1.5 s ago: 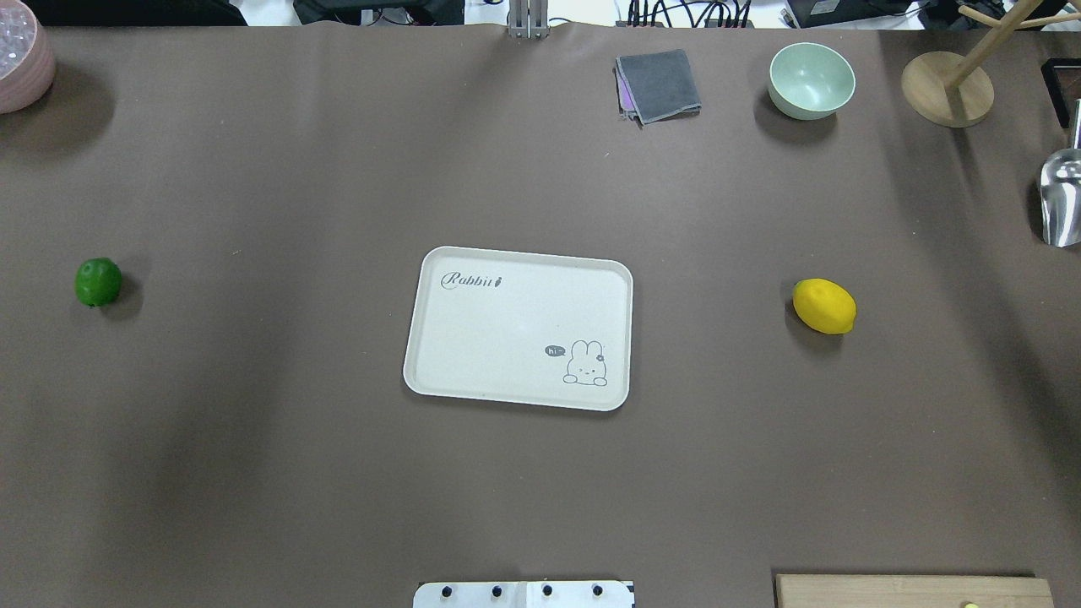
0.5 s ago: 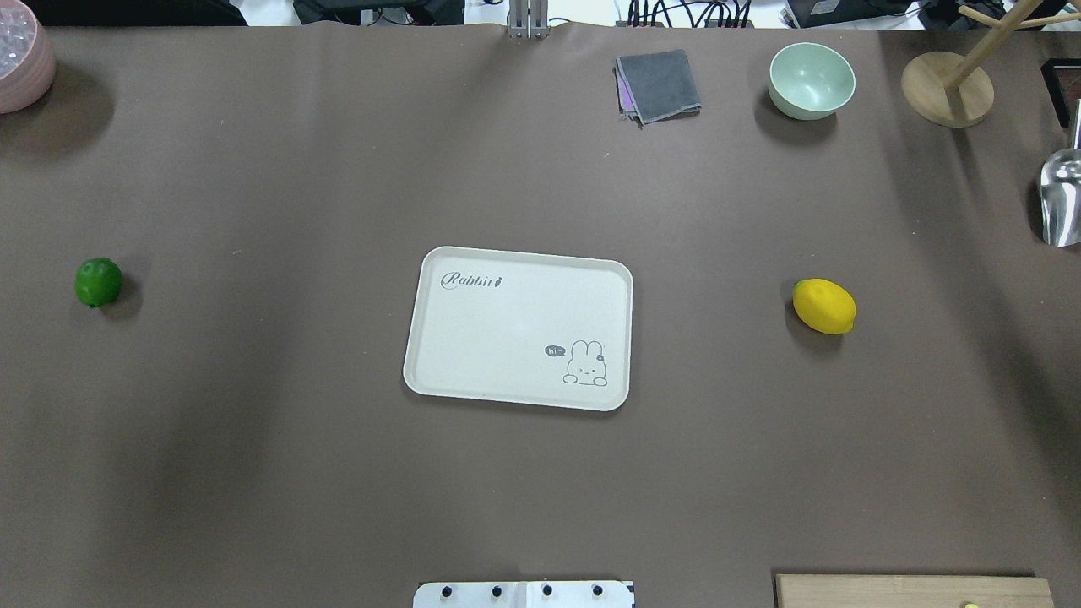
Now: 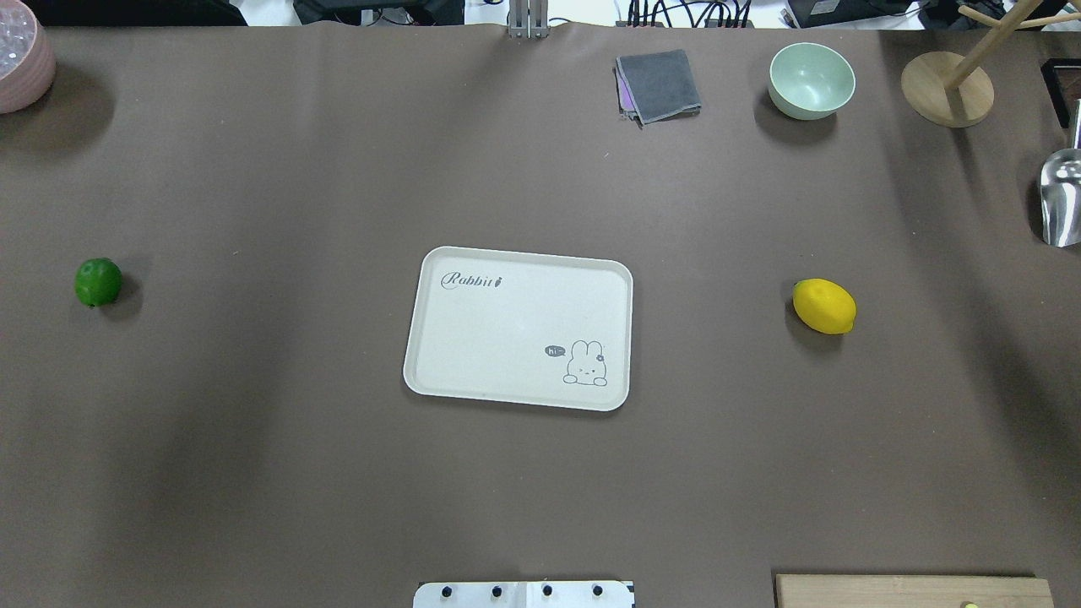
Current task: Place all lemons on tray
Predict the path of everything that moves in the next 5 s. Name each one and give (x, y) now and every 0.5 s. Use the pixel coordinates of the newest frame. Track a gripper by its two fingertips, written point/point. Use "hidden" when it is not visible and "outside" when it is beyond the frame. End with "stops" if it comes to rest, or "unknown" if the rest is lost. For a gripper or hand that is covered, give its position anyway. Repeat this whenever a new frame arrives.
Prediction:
green lemon: (98, 282) (98, 282) (98, 282) (98, 282) (98, 282) (97, 282) (98, 279) (145, 253) (266, 265) (357, 284) (429, 300)
yellow lemon: (824, 306) (824, 306) (824, 306) (824, 306) (824, 306) (824, 306) (824, 306) (825, 306) (825, 305) (822, 300) (808, 285)
robot's left gripper: outside outside outside/(38, 257) (32, 273)/(93, 277) (56, 282)/(115, 287) (67, 285)/(122, 290) (87, 285)/(118, 287) (123, 251)/(153, 251) (258, 273)/(284, 276) (373, 286)/(400, 290) (429, 306)/(457, 308)
robot's right gripper: (1072, 195)/outside (1007, 193)/(1076, 195) (939, 199)/(1006, 200) (858, 217)/(923, 215) (806, 252)/(866, 244) (808, 271)/(865, 259) (801, 295)/(856, 281) (804, 304)/(857, 288) (799, 311)/(851, 294) (803, 309)/(842, 295) (789, 282)/(824, 269)

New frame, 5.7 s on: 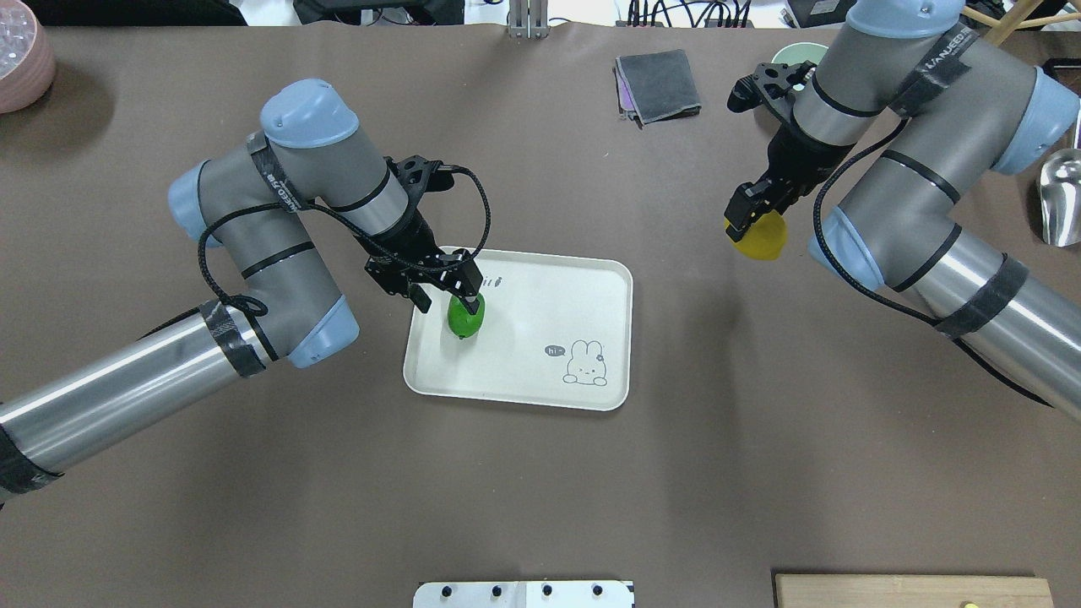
green lemon: (466, 312) (492, 315) stops
yellow lemon: (757, 231) (699, 238) (627, 280) (598, 314) stops
robot's left gripper: (433, 310)/(472, 311) (401, 276)/(455, 274) (254, 195)/(306, 193) (69, 167)/(123, 175) outside outside outside outside outside outside outside
robot's right gripper: (734, 236)/(767, 219) (677, 244)/(706, 223) (597, 293)/(623, 266) (584, 328)/(607, 300) (590, 330)/(615, 300) (613, 276)/(649, 242) (704, 206)/(744, 181) (823, 180)/(869, 162) (957, 207)/(1009, 195) (1050, 219)/outside outside

